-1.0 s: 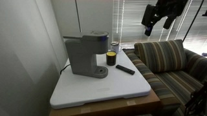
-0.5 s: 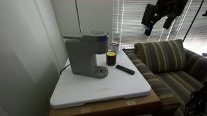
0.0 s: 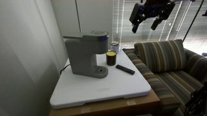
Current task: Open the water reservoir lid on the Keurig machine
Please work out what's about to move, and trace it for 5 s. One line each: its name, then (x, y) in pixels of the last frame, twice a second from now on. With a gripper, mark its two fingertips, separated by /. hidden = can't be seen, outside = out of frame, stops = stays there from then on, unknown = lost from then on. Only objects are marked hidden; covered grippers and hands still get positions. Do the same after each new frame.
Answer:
gripper: (152, 30)/(134, 33) (146, 35)/(130, 33) (134, 41)/(120, 36) (132, 45)/(118, 39) (125, 49)/(118, 46) (118, 42)/(118, 42) (115, 42)/(115, 42) (111, 44)/(111, 44) (110, 44)/(110, 44) (109, 39)/(109, 39) (108, 31)/(107, 31)

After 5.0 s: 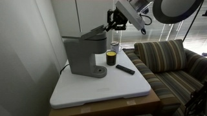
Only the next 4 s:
gray coffee maker lid: (94, 33) (93, 32) (92, 30) stops
gripper: (108, 31)/(107, 31) (106, 28)/(106, 28) (102, 22)/(102, 22) (100, 15)/(99, 15) (96, 11)/(96, 11) (94, 8)/(93, 8) outside outside outside

